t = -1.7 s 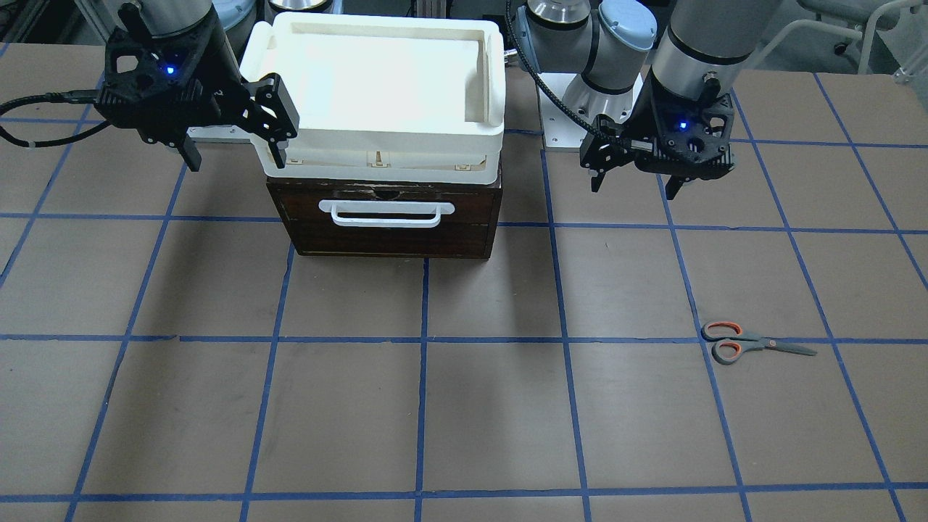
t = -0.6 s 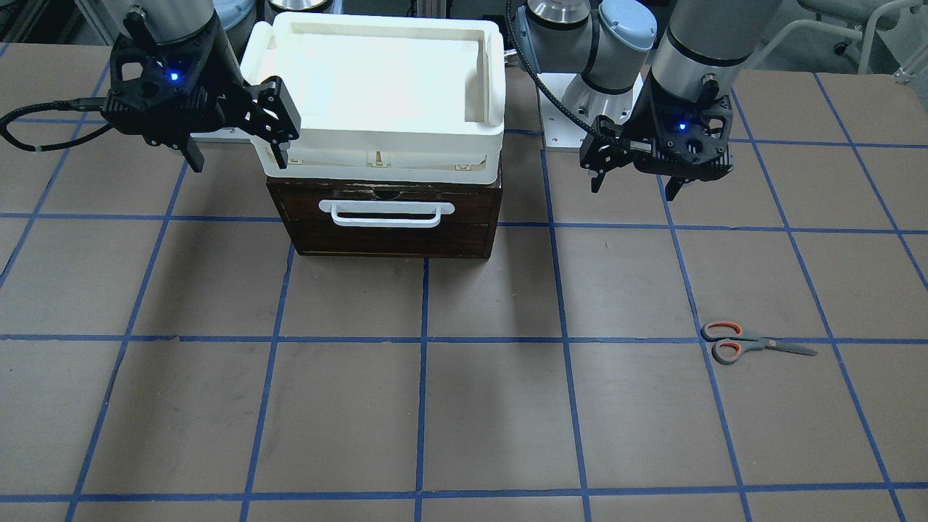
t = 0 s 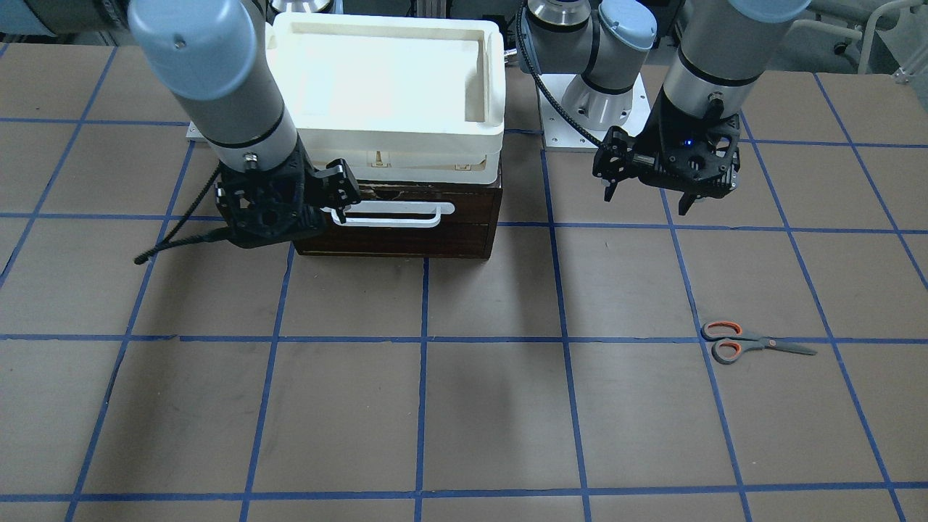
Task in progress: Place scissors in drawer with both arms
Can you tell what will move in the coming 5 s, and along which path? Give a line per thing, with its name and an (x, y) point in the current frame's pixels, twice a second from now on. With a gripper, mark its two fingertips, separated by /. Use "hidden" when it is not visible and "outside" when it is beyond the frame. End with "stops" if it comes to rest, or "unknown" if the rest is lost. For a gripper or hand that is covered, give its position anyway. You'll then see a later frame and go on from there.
wooden drawer with white handle: (386, 213) (386, 213) (386, 213) (386, 213) (386, 213) (386, 213) (386, 213) (387, 218) (386, 225) (385, 232) (384, 239)
robot's left gripper: (676, 211)/(609, 198) (705, 243)/(642, 225) (736, 267)/(680, 240) (766, 307)/(718, 269) (778, 339)/(746, 292) (775, 364)/(759, 315) (767, 363)/(762, 317) (759, 365)/(756, 319) (750, 359)/(748, 320) (749, 349)/(748, 332) (753, 350)/(753, 334)
robot's right gripper: (333, 214)/(265, 225) (365, 217)/(317, 259) (381, 218)/(361, 274) (375, 211)/(366, 268) (380, 210)/(376, 265) (377, 208)/(375, 263) (377, 211)/(376, 265) (375, 236)/(375, 270) (370, 263)/(371, 294) (370, 278)/(371, 310) (373, 300)/(374, 332)

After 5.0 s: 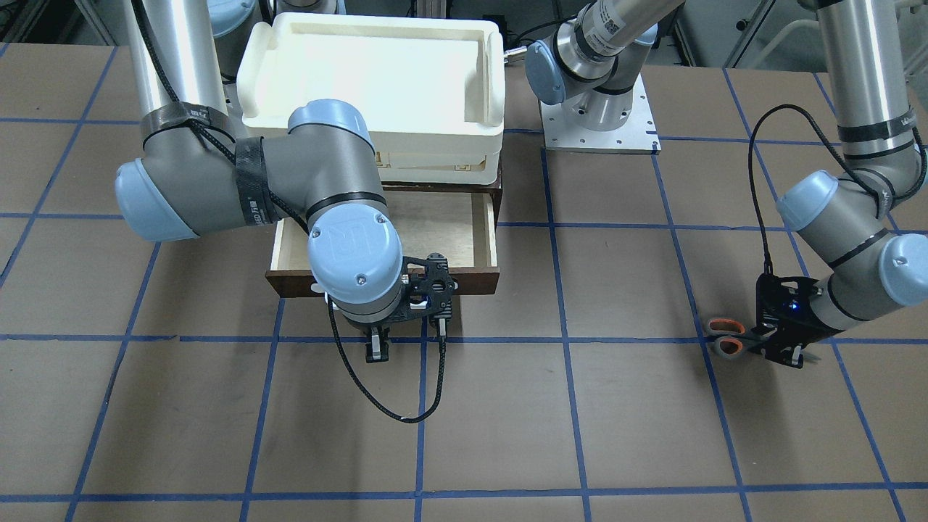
orange-handled scissors: (754, 342) (760, 345) (766, 347) (761, 341) (735, 326) (645, 303) (555, 280) (494, 265) (447, 254) (417, 249) (404, 253)
wooden drawer with white handle: (384, 238) (385, 245) (387, 253) stops
robot's left gripper: (753, 350)/(753, 334) (755, 354)/(755, 337) (766, 358)/(766, 342) (766, 353)/(766, 335) (743, 337)/(741, 317) (666, 318)/(665, 298) (553, 291)/(556, 271) (476, 265)/(481, 246) (436, 258)/(440, 239) (416, 256)/(420, 238) (403, 260)/(407, 243)
robot's right gripper: (372, 298)/(374, 330) (371, 317)/(372, 350) (365, 329)/(366, 364) (360, 331)/(359, 368) (345, 294)/(333, 359) (309, 209)/(272, 268) (288, 136)/(223, 172) (254, 110)/(175, 129) (247, 106)/(166, 120) (246, 101)/(164, 109) (245, 101)/(163, 108)

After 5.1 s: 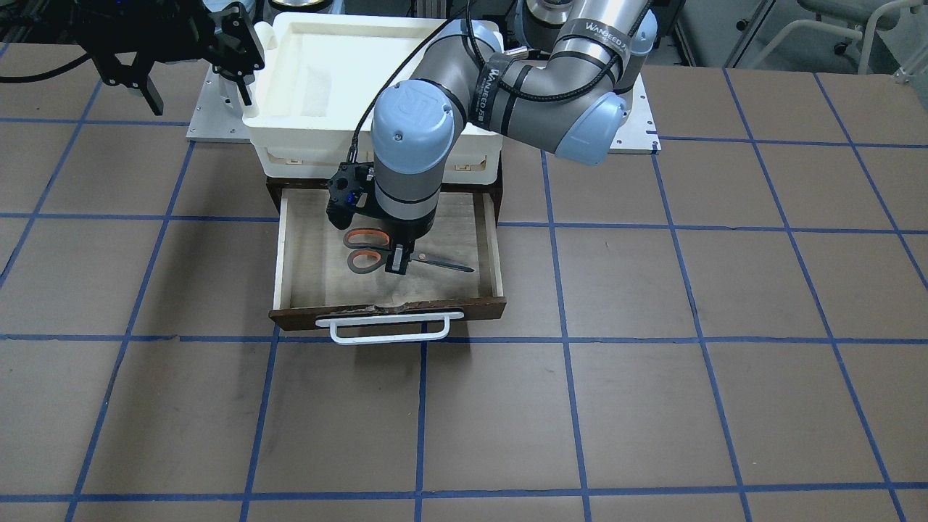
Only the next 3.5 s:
robot's left gripper: (400, 262)/(404, 245) (393, 268)/(396, 250) (392, 269)/(396, 242) (405, 278)/(407, 232) (503, 287)/(488, 239) (610, 265)/(557, 217) (654, 217)/(582, 196) (651, 194)/(580, 182)

